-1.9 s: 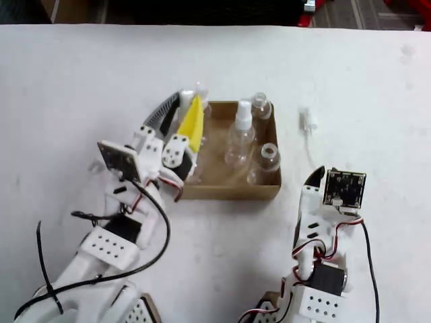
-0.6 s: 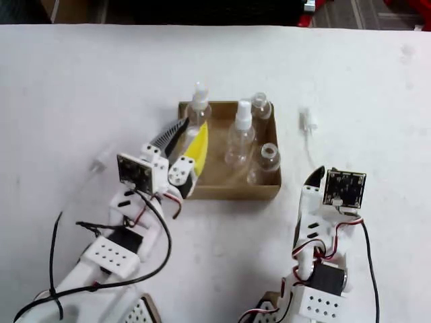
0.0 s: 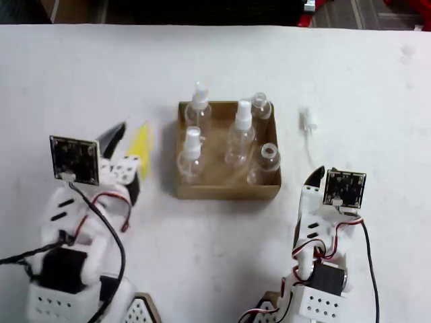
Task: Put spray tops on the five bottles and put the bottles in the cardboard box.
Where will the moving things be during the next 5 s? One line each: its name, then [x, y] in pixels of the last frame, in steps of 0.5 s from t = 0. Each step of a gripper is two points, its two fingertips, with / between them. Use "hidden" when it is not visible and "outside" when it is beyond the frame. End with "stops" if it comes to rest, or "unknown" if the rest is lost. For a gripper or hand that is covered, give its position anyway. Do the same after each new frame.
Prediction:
white spray top with tube: hidden hidden hidden [96, 166] hidden hidden hidden [152, 176] [156, 177] [160, 176] [162, 175]
left gripper: [125, 122]/[147, 122] [90, 146]/[104, 149] [89, 152]/[109, 159] [93, 151]/[109, 161] [101, 144]/[117, 152] [109, 137]/[125, 144] [121, 136]/[137, 143] [145, 157]/[164, 166] [154, 164]/[172, 175] [157, 166]/[174, 178] [158, 166]/[178, 176]
right gripper: [324, 166]/[332, 168] [323, 168]/[331, 170] [322, 167]/[331, 170] [318, 166]/[326, 169] [314, 166]/[322, 169] [309, 167]/[318, 169] [295, 168]/[305, 168] [246, 174]/[256, 165] [174, 185]/[194, 160] [150, 177]/[177, 150] [147, 174]/[173, 151]

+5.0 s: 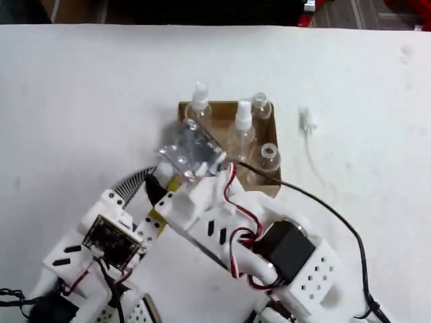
white spray top with tube: [162, 175] [162, 176] [170, 174] [214, 130] [258, 86] [292, 52] [282, 55] [276, 57] [274, 67] [271, 81] [268, 89]
left gripper: [158, 166]/[178, 176] [158, 166]/[178, 177] [147, 176]/[185, 217] [137, 162]/[164, 189] [128, 148]/[142, 161] [121, 137]/[125, 139] stops
right gripper: [147, 174]/[173, 151] [146, 176]/[162, 160] [151, 172]/[163, 158] [198, 124]/[211, 115] [246, 77]/[259, 72] [281, 39]/[295, 38] [271, 43]/[286, 41] [265, 46]/[281, 44] [265, 58]/[279, 55] [264, 74]/[277, 71] [262, 79]/[275, 76]

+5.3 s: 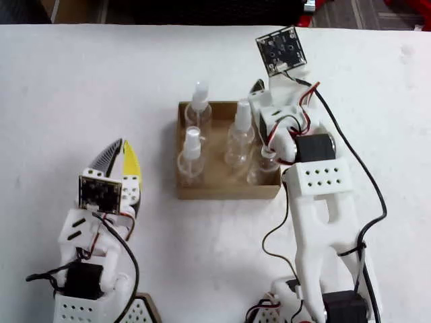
white spray top with tube: [265, 93] [260, 98] [257, 102] [257, 102] [257, 102] [257, 102] [257, 102] hidden hidden [257, 102] hidden
white spray top with tube: hidden hidden [309, 131] hidden hidden hidden hidden [245, 105] [211, 135] [184, 159] [220, 129]
left gripper: [122, 138]/[126, 140] [122, 138]/[126, 140] [122, 138]/[126, 140] [122, 138]/[126, 140] [122, 138]/[126, 140] [123, 140]/[131, 143] [131, 149]/[155, 157] [140, 158]/[179, 172] [149, 169]/[185, 193] [155, 176]/[187, 206] [150, 169]/[185, 191]
right gripper: [260, 79]/[274, 76] [287, 96]/[304, 95] [309, 110]/[327, 111] [310, 108]/[325, 109] [310, 106]/[322, 107] [307, 103]/[317, 102] [290, 90]/[302, 88] [253, 92]/[270, 85] [193, 131]/[211, 119] [164, 152]/[181, 139] [201, 120]/[221, 110]

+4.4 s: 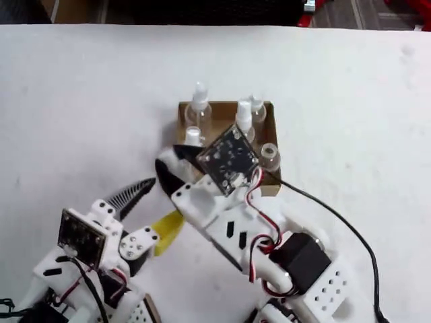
white spray top with tube: [176, 166] [213, 135] [249, 104] [291, 83] [287, 92] [276, 99] [275, 103] [274, 110] [272, 127] [270, 141] [269, 147]
left gripper: [156, 178]/[187, 209] [151, 170]/[186, 194] [147, 163]/[184, 179] [137, 155]/[176, 165] [132, 149]/[171, 156] stops
right gripper: [156, 159]/[173, 145] [194, 127]/[213, 116] [231, 95]/[252, 86] [276, 74]/[296, 69] [274, 85]/[293, 81] [264, 91]/[282, 88] [263, 96]/[281, 93] [263, 102]/[280, 100] [262, 119]/[279, 116] [261, 134]/[277, 131] [260, 140]/[277, 137]

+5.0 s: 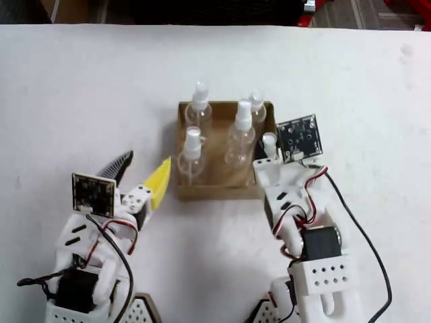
left gripper: [133, 150]/[171, 157] [133, 150]/[171, 157] [133, 150]/[171, 157] [133, 150]/[171, 157] [128, 147]/[166, 154] [103, 149]/[127, 153] [77, 169]/[82, 171] [89, 194]/[95, 196] [123, 198]/[128, 200] [128, 205]/[133, 207] [129, 210]/[134, 212]
right gripper: [260, 140]/[277, 137] [262, 139]/[279, 136] [264, 138]/[280, 135] [267, 139]/[283, 135] [277, 137]/[302, 132] [299, 149]/[327, 143] [321, 199]/[330, 197] [324, 241]/[333, 238] [287, 193]/[294, 191] [275, 198]/[283, 196] [282, 211]/[290, 210]

